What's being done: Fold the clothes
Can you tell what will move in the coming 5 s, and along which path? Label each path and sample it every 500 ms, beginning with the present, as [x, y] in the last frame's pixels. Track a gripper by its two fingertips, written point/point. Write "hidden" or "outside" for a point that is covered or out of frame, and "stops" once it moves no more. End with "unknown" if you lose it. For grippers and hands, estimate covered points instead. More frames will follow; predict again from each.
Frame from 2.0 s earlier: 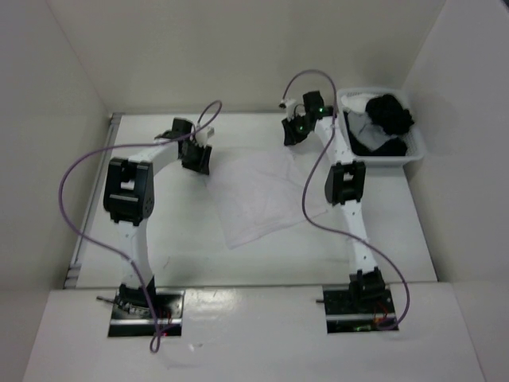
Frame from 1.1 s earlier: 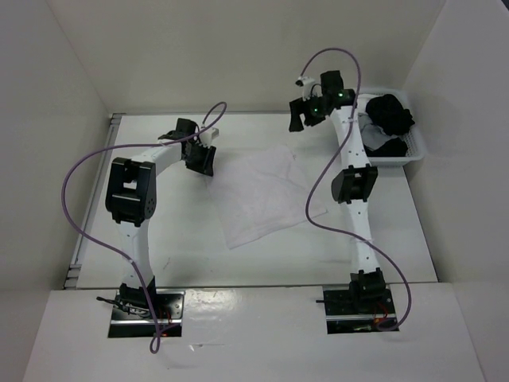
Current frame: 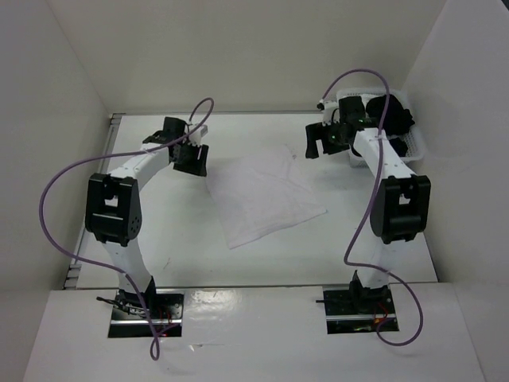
white cloth: [262, 195] [262, 195] [262, 195] [262, 196] [263, 213] [260, 229] stops
robot's left gripper: [193, 171]/[207, 174] [185, 169]/[203, 174] [157, 173]/[182, 178] [152, 174]/[178, 178] [153, 174]/[178, 179] [156, 175]/[180, 180] [187, 199]/[201, 203] [198, 194]/[207, 198] [204, 197]/[209, 199] [205, 202]/[208, 203] [204, 204]/[204, 204]
robot's right gripper: [306, 156]/[326, 150] [278, 167]/[296, 158] [277, 178]/[296, 169] [264, 173]/[282, 162] [267, 194]/[286, 183] [268, 207]/[286, 194] [291, 169]/[311, 160] [289, 176]/[308, 166] [289, 177]/[308, 167] [289, 177]/[308, 166] [286, 183]/[302, 172]

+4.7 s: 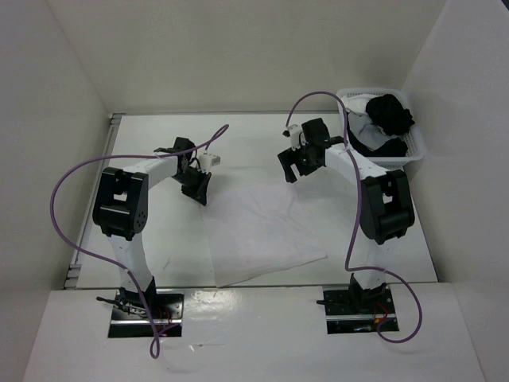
white cloth: [258, 231] [258, 231] [258, 231] [258, 231] [258, 231] [258, 231] [258, 231] [258, 231] [258, 231] [253, 222] [247, 177]
robot's left gripper: [205, 204]/[205, 204] [204, 204]/[204, 204] [204, 204]/[204, 204] [204, 204]/[204, 204] [204, 204]/[204, 204] [204, 204]/[204, 204] [204, 204]/[204, 204] [204, 204]/[204, 204] [204, 204]/[204, 204] [202, 195]/[202, 195] [197, 152]/[197, 152]
robot's right gripper: [287, 180]/[305, 169] [285, 181]/[299, 172] [285, 184]/[294, 178] [284, 181]/[291, 176] [283, 179]/[291, 174] [283, 177]/[292, 172] [283, 177]/[290, 172] [283, 179]/[290, 175] [283, 181]/[283, 181] [285, 183]/[285, 183] [290, 133]/[290, 133]

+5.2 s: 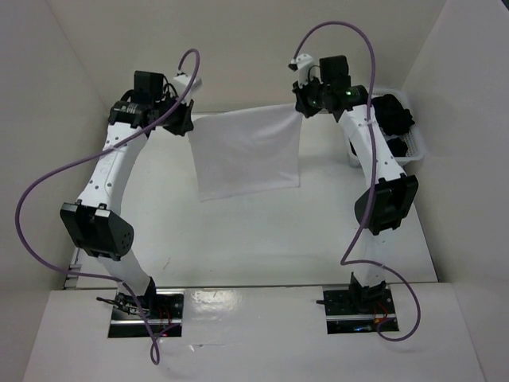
white cloth: [246, 150] [248, 156] [250, 178] [251, 201] [252, 211] [255, 219] [256, 224] [254, 218] [248, 217] stops
robot's left gripper: [193, 127]/[193, 127] [189, 116]/[189, 116] [188, 171]/[188, 171] [189, 198]/[189, 198] [193, 210]/[193, 210] [203, 220]/[203, 220] [203, 226]/[203, 226] [197, 221]/[197, 221] [190, 220]/[190, 220] [185, 229]/[185, 229] [190, 231]/[190, 231]
robot's right gripper: [297, 108]/[297, 108] [308, 93]/[308, 93] [314, 155]/[314, 155] [317, 171]/[317, 171] [310, 179]/[310, 179] [305, 188]/[305, 188] [305, 191]/[305, 191] [302, 187]/[302, 187] [293, 190]/[293, 190] stops

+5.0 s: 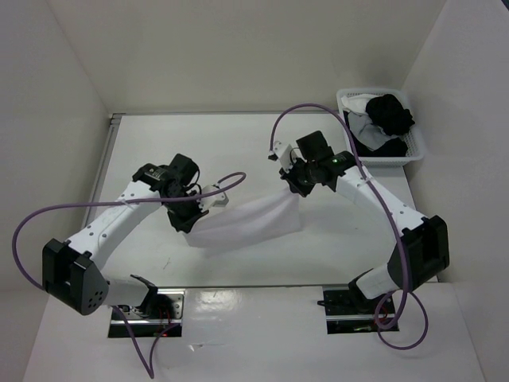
white cloth: [249, 221] [248, 217] [244, 213] [245, 217] [245, 222] [248, 222] [243, 211] [239, 212] [241, 214] [242, 209] [243, 206]
robot's left gripper: [189, 231]/[189, 231] [189, 216]/[189, 216] [185, 220]/[185, 220] [186, 234]/[186, 234] [187, 237]/[187, 237] [194, 232]/[194, 232] [183, 197]/[183, 197] [181, 220]/[181, 220] [186, 216]/[186, 216] [184, 208]/[184, 208] [189, 198]/[189, 198]
robot's right gripper: [292, 190]/[292, 190] [291, 186]/[291, 186] [292, 183]/[292, 183] [292, 184]/[292, 184] [291, 186]/[291, 186] [290, 186]/[290, 186] [294, 180]/[294, 180] [291, 187]/[291, 187] [287, 187]/[287, 187] [288, 174]/[288, 174] [289, 175]/[289, 175]

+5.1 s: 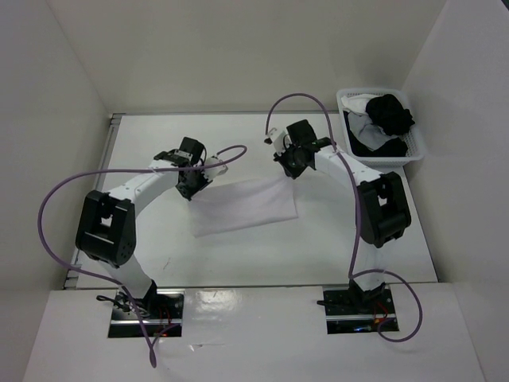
white cloth: [243, 205] [242, 202] [240, 198] [238, 194] stops
robot's left gripper: [190, 196]/[190, 196] [189, 192]/[189, 192] [188, 189]/[188, 189] [169, 167]/[185, 176] [183, 167]/[199, 177] [187, 187]/[201, 194] [188, 192]/[198, 197] [194, 184]/[194, 184] [193, 193]/[193, 193] [194, 198]/[194, 198] [194, 198]/[194, 198]
robot's right gripper: [288, 174]/[288, 174] [284, 170]/[284, 170] [281, 168]/[281, 168] [280, 145]/[299, 134] [271, 178]/[288, 164] [275, 186]/[281, 181] [282, 180]/[297, 174] [281, 186]/[294, 180] [289, 181]/[302, 176] [286, 179]/[298, 175] [277, 178]/[287, 173]

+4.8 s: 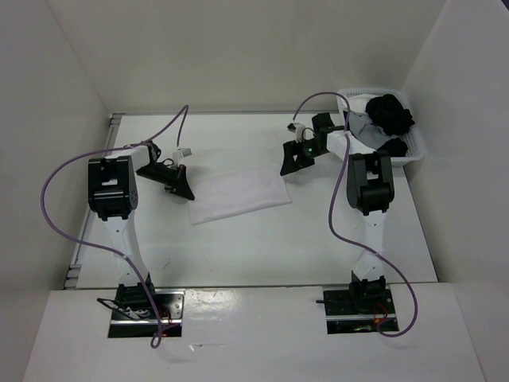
white cloth: [238, 193] [237, 196] [237, 199] [239, 201] [257, 191] [266, 186] [267, 187] [266, 188] [262, 189] [257, 191] [254, 193]
robot's left gripper: [194, 198]/[194, 198] [194, 198]/[194, 198] [194, 199]/[194, 199] [196, 200]/[196, 200] [213, 189]/[213, 189] [219, 190]/[219, 190] [222, 177]/[222, 177] [225, 187]/[225, 187] [224, 191]/[224, 191] stops
robot's right gripper: [281, 175]/[292, 171] [267, 184]/[277, 180] [269, 194]/[272, 194] [275, 196]/[275, 196] [298, 172]/[298, 172] [299, 169]/[299, 169] [299, 170]/[299, 170] [294, 169]/[294, 169] [281, 160]/[281, 160] [265, 166]/[265, 166] [257, 179]/[257, 179]

